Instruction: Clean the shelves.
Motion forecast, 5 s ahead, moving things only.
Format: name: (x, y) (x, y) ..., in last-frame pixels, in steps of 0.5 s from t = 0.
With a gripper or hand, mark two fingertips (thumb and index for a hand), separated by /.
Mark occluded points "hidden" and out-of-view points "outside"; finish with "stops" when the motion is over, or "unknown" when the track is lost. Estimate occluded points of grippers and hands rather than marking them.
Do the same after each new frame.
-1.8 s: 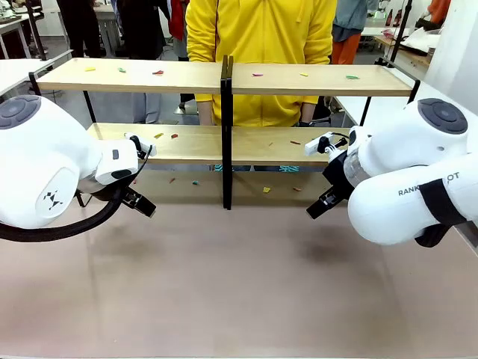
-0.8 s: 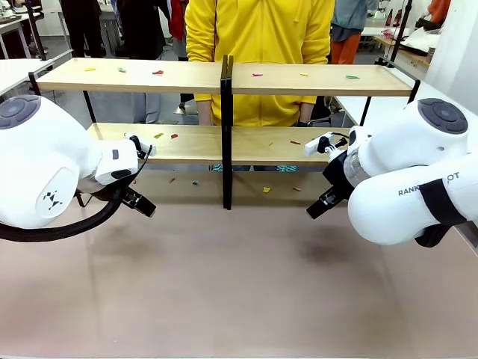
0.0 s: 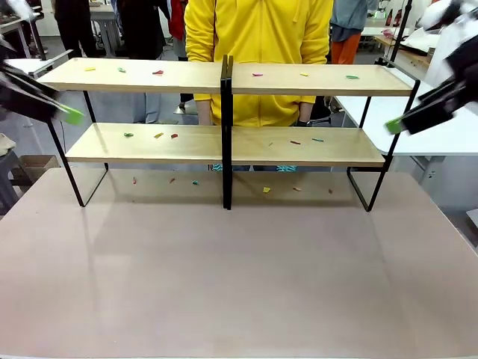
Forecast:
turquoise chenille duster: (285, 168) (282, 145) (266, 87) (265, 30) (290, 4) hidden hidden (301, 0) (305, 4) (308, 9) (308, 9)
hand on the right: (291, 153)/(294, 162) (287, 131)/(290, 143) (279, 79)/(275, 96) (280, 27)/(270, 40) (295, 0)/(286, 0) (308, 0)/(298, 0) (315, 0)/(305, 0) (306, 0)/(295, 1) (317, 6)/(289, 13) (328, 12)/(287, 21) (330, 11)/(286, 21)
robot's left gripper: (84, 123)/(63, 100) outside (13, 73)/outside (54, 82)/(22, 68) (83, 96)/(51, 76) (70, 71)/(33, 54) (63, 49)/(25, 34) (63, 50)/(25, 35) (67, 66)/(30, 49) (66, 62)/(29, 45) (66, 62)/(29, 45)
robot's right gripper: (413, 107)/(383, 129) (426, 94)/(396, 117) (417, 103)/(389, 126) (418, 108)/(392, 131) (415, 117)/(391, 139) (412, 122)/(389, 144) (410, 125)/(388, 147) (409, 125)/(387, 147) (407, 127)/(386, 149) (405, 128)/(383, 150) (398, 121)/(375, 142)

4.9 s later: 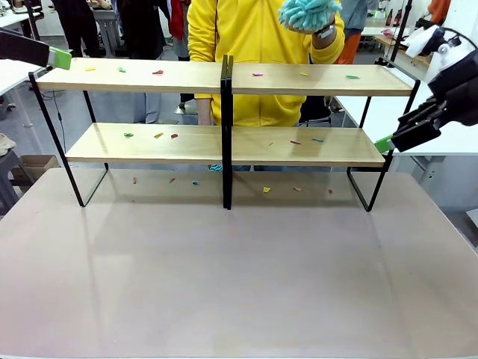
turquoise chenille duster: (308, 10) (308, 2) (309, 1) (310, 2) (311, 3) (312, 4) (312, 4) (313, 4) (314, 4) (317, 6) (320, 4)
hand on the right: (330, 13)/(286, 24) (328, 2)/(287, 8) (328, 1)/(288, 7) (329, 3)/(289, 10) (330, 4)/(290, 13) (331, 5)/(291, 14) (331, 6)/(291, 14) (332, 6)/(292, 15) (332, 6)/(294, 16) stops
robot's right gripper: (399, 124)/(377, 145) (403, 108)/(370, 121) (418, 94)/(380, 103) (427, 78)/(386, 89) (427, 78)/(386, 89) (427, 78)/(386, 89) (409, 59)/(379, 43) (397, 50)/(371, 17) (355, 17)/outside (333, 24)/outside (329, 16)/outside

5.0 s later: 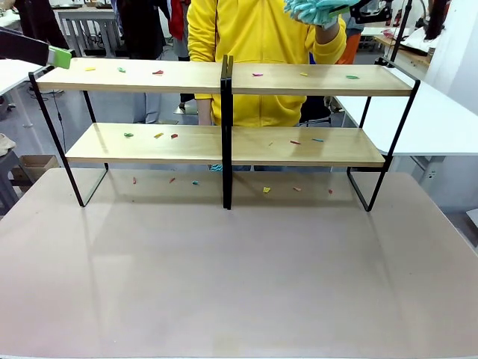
turquoise chenille duster: (320, 4) (320, 2) (325, 0) (418, 6) (461, 11) (466, 11) (465, 13) (431, 72) (374, 169) (320, 250) (265, 236)
turquoise chenille duster: (218, 168) (218, 168) (226, 168) (223, 168) (220, 168) (223, 167) (243, 141) (244, 97) (225, 51) (207, 18) (191, 32)
hand on the left: (213, 153)/(209, 162) (214, 153)/(211, 162) (223, 153)/(220, 162) (219, 157)/(215, 166) (212, 161)/(207, 169) (210, 156)/(206, 164) (221, 139)/(217, 148) (220, 99)/(216, 109) (205, 45)/(200, 57) (190, 3)/(184, 15) (178, 6)/(171, 20)
hand on the right: (334, 7)/(297, 16) (333, 4)/(296, 13) (288, 105)/(278, 114) (305, 146)/(306, 156) (288, 161)/(291, 171) (275, 154)/(275, 165) (266, 138)/(262, 150) (271, 134)/(267, 146) (283, 141)/(281, 152) (294, 147)/(294, 157) (295, 148)/(297, 158)
robot's right gripper: (329, 16)/outside (325, 6)/outside (326, 6)/outside (460, 28)/(458, 24) outside outside outside outside (477, 258)/outside (429, 268)/(430, 274) (322, 254)/(320, 258)

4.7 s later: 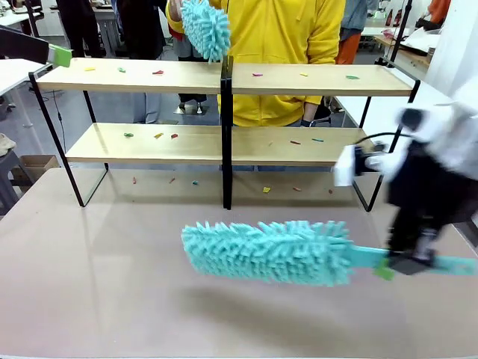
turquoise chenille duster: (302, 256) (240, 222) (243, 224) (223, 214) (213, 201) (206, 194) (199, 189) (191, 190) (181, 191) (166, 189) (151, 189)
turquoise chenille duster: (204, 25) (183, 37) (144, 32) (112, 30) (80, 35) (81, 30) (91, 22) (156, 71) (198, 121) hidden hidden
yellow paper strip: (90, 69) (90, 69) (90, 69) (90, 69) hidden hidden (5, 300) stops
green paper scrap: (122, 70) (122, 70) (122, 70) (110, 70) hidden hidden (102, 217) stops
red paper scrap: (158, 73) (158, 73) (140, 72) (118, 71) (81, 77) (92, 131) (117, 198) (122, 211) stops
orange paper scrap: (173, 180) (173, 180) (173, 180) (173, 180) (173, 180) (173, 180) (173, 180) (171, 181) (163, 181) (149, 182) hidden
hand on the left: (185, 3)/(178, 16) (173, 7)/(166, 22) (145, 3)/(135, 9) (110, 0)/(99, 2) (84, 0)/(74, 2) (89, 0)/(79, 3) (100, 0)/(90, 4) (156, 58)/(146, 64) (194, 122)/(186, 130) (199, 141)/(193, 150) outside
robot's right gripper: (396, 270)/(396, 276) (291, 245)/(287, 248) (287, 246)/(284, 249) (254, 243)/(250, 244) (234, 226)/(229, 227) (231, 220)/(226, 220) (211, 219)/(207, 219) (202, 218)/(197, 219) (197, 219)/(192, 219) (181, 214)/(177, 214) (168, 213)/(163, 213)

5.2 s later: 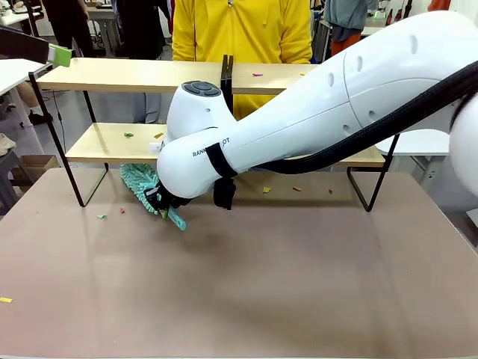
turquoise chenille duster: (147, 190) (137, 198) (146, 206) (155, 215) (190, 233) (316, 161) (430, 38) (461, 18) (463, 11) (441, 63) (388, 191)
turquoise chenille duster: hidden hidden hidden (243, 31) (244, 44) (294, 49) (334, 55) (362, 60) (386, 61) (378, 54) (328, 51)
green paper scrap: (102, 217) (102, 217) (100, 240) (99, 262) (99, 267) stops
red paper scrap: (122, 211) (122, 211) (118, 242) (113, 272) (112, 278) stops
pink paper scrap: (258, 75) (258, 75) hidden hidden (258, 75) hidden hidden hidden hidden (378, 219) hidden
green paper scrap: hidden hidden hidden hidden hidden (353, 77) hidden hidden hidden (425, 212) hidden
hand on the left: outside outside outside (237, 21)/(232, 34) (252, 13)/(247, 25) (285, 18)/(277, 32) (318, 25)/(311, 40) (346, 30)/(338, 48) (358, 28)/(351, 45) (344, 20)/(338, 38) (312, 17)/(304, 35)
robot's right gripper: (169, 213)/(164, 214) (165, 221)/(160, 221) (195, 243)/(192, 244) (212, 225)/(210, 226) (263, 248)/(261, 248) (393, 251)/(395, 254) outside outside outside outside (464, 204)/(465, 208)

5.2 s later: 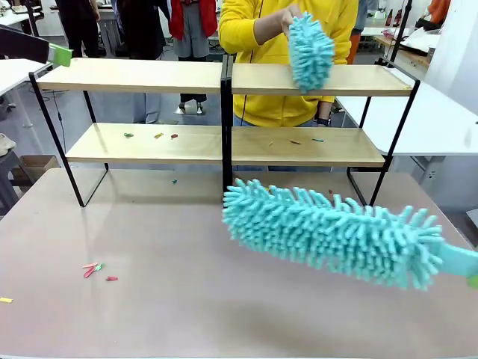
turquoise chenille duster: (366, 242) (362, 252) (331, 230) (320, 220) (304, 207) (297, 208) (309, 206) (333, 203) (358, 200) (367, 203) (370, 206)
turquoise chenille duster: (308, 49) (338, 55) (377, 56) (370, 43) (317, 82) (233, 155) (217, 166) (215, 165) (208, 150) (198, 111) (194, 84)
orange paper scrap: hidden (297, 189) (297, 189) (297, 189) hidden hidden hidden hidden hidden hidden (392, 182)
hand on the left: (300, 16)/(291, 34) (326, 22)/(316, 41) (349, 21)/(344, 37) (331, 24)/(328, 39) (264, 64)/(259, 75) (219, 133)/(214, 143) (212, 155)/(208, 164) (212, 159)/(207, 168) (204, 132)/(199, 142) (190, 76)/(184, 85) (187, 48)/(178, 55)
hand on the right: (313, 145)/(315, 156) (314, 144)/(316, 155) (314, 144)/(316, 155) (314, 144)/(316, 155) (314, 145)/(316, 155) (304, 155)/(303, 165) (299, 159)/(299, 169) (296, 160)/(296, 170) (295, 156)/(294, 166) (299, 150)/(299, 160) (303, 148)/(305, 159)
robot's right gripper: (471, 279)/(472, 284) (466, 287)/(467, 292) (388, 254)/(385, 256) (380, 254)/(377, 256) (339, 233)/(335, 234) (323, 236)/(319, 236) (326, 232)/(321, 232) (348, 234)/(343, 233) (379, 225)/(374, 223) (381, 226)/(376, 225) (403, 240)/(397, 238)

